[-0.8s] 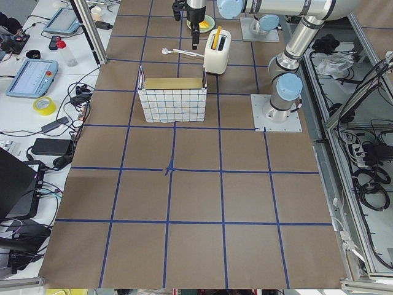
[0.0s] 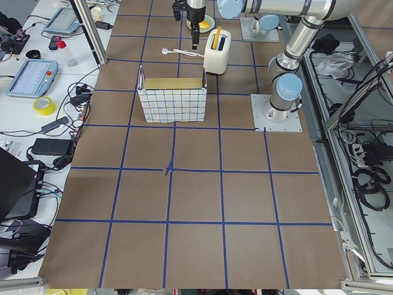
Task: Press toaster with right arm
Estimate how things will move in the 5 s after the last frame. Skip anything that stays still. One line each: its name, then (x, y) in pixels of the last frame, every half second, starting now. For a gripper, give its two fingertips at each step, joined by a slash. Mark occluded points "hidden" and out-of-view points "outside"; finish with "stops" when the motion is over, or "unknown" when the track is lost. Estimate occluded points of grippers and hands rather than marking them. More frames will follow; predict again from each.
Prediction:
right gripper: outside outside outside outside outside outside outside (218, 15)/(218, 14) (220, 20)/(220, 18) (222, 24)/(222, 23) (223, 27)/(223, 26)

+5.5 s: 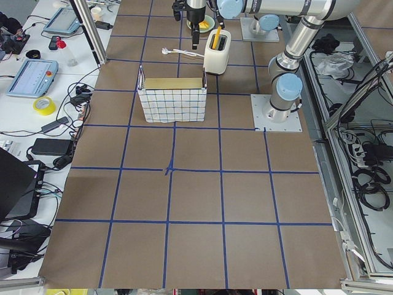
right gripper: (223, 29)/(223, 28) (220, 31)/(220, 30) (218, 33)/(218, 32) (216, 31)/(216, 30) (214, 30)/(214, 29) (213, 29)/(213, 28) outside outside outside outside outside

